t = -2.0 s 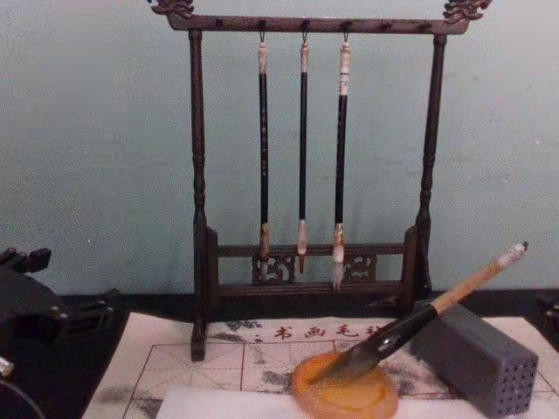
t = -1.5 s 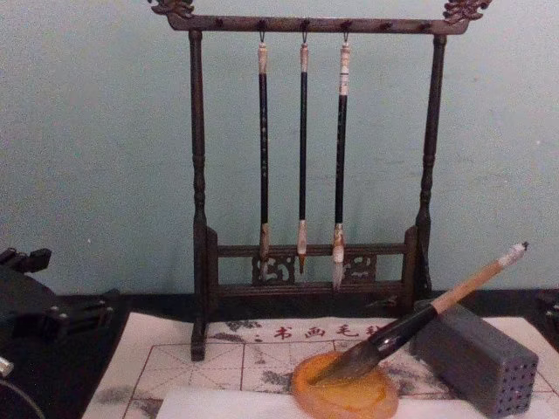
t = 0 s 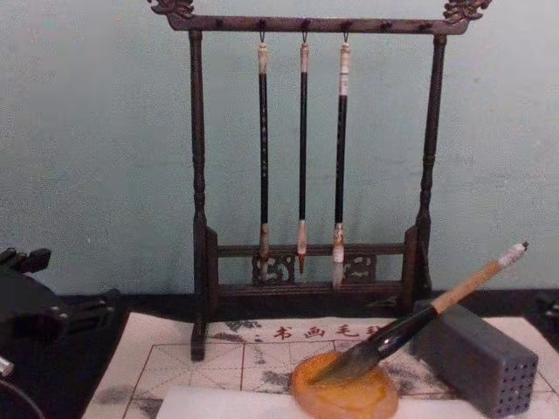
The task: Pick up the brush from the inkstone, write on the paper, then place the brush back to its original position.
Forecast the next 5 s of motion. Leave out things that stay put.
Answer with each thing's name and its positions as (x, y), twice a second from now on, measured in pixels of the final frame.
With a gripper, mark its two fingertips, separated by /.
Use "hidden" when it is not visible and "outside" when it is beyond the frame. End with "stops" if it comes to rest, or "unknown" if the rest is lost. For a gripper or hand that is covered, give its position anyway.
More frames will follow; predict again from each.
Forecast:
robot's right gripper: (542, 298)/outside (542, 298)/outside (537, 288)/outside (517, 270)/outside (496, 256)/(537, 299) (479, 248)/(514, 298) (469, 247)/(504, 298) (459, 244)/(493, 295) (457, 243)/(491, 293) (460, 248)/(487, 288) (470, 261)/(480, 277)

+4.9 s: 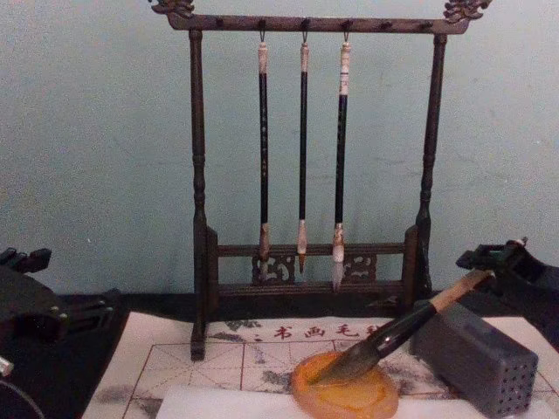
large calligraphy brush with wooden handle: (417, 315) (416, 313) (414, 302) (413, 290) (409, 286) (411, 276) (422, 264) (429, 252) (430, 234) (438, 235) (465, 258)
robot's right gripper: (467, 258)/(482, 280) (473, 264)/(480, 274) (473, 257)/(480, 268) (468, 236)/(474, 246) (455, 229)/(462, 238) (456, 219)/(463, 227) (463, 206)/(472, 214) (469, 193)/(478, 200) (472, 171)/(481, 178) (476, 158)/(484, 165) (504, 172)/(511, 178)

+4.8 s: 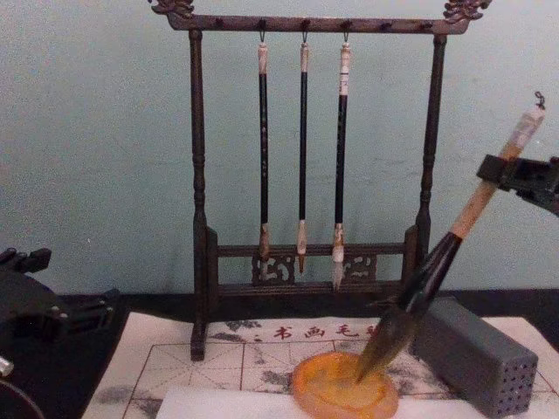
large calligraphy brush with wooden handle: (448, 245) (489, 278) (503, 317) (502, 347) (506, 371) (506, 387) (521, 391) (544, 390) (549, 378) (554, 365) (505, 254)
robot's right gripper: (488, 164)/(496, 171) (526, 186)/(533, 190) (544, 217)/(550, 218) (530, 231)/(535, 229) (537, 256)/(538, 252) (530, 278)/(531, 273) (548, 281)/(550, 275) outside outside outside outside

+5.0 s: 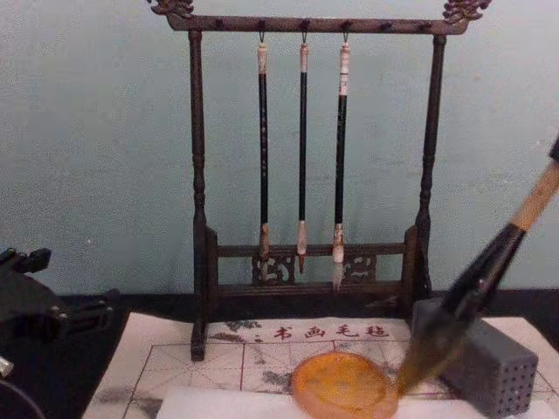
large calligraphy brush with wooden handle: (501, 247) (463, 233) (442, 257) (432, 284) (425, 296) (419, 303) (414, 309) (413, 309) (414, 313) stops
robot's right gripper: outside (519, 155)/(523, 165) (499, 201)/(504, 212) (491, 235)/(496, 246) (481, 249)/(487, 260) (475, 253)/(480, 265) (469, 259)/(474, 270) (468, 261)/(474, 272) (463, 254)/(476, 278) (458, 241)/(482, 289) (460, 240)/(487, 294)

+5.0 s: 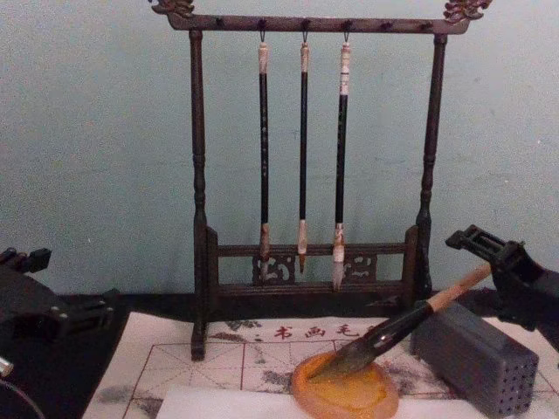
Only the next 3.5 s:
robot's right gripper: (459, 239)/(486, 293) (488, 240)/(515, 297) (474, 245)/(520, 284) (454, 285)/(521, 285) (451, 303)/(522, 288) stops

